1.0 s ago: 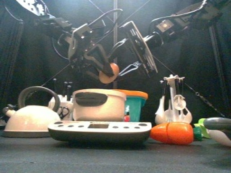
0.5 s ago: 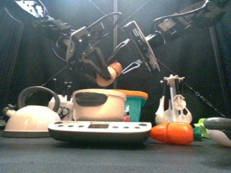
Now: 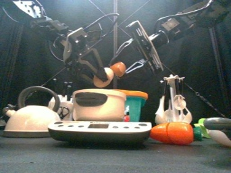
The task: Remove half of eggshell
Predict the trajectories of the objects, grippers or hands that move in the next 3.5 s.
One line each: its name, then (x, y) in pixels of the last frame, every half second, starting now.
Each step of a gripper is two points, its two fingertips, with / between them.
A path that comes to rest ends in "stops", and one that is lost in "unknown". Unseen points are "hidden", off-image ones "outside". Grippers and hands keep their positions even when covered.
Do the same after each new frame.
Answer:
orange-brown eggshell half: (118, 69) (131, 71) (145, 83) (151, 86) (173, 84) (188, 93) (197, 108) (207, 124)
left gripper: (106, 80)/(97, 83) (101, 79)/(93, 83) stops
right gripper: (110, 65)/(124, 74) (123, 67)/(137, 75) (136, 80)/(151, 87) (142, 83)/(158, 90) (164, 80)/(182, 88) (176, 85)/(195, 93) (182, 95)/(201, 103) (188, 105)/(206, 113)

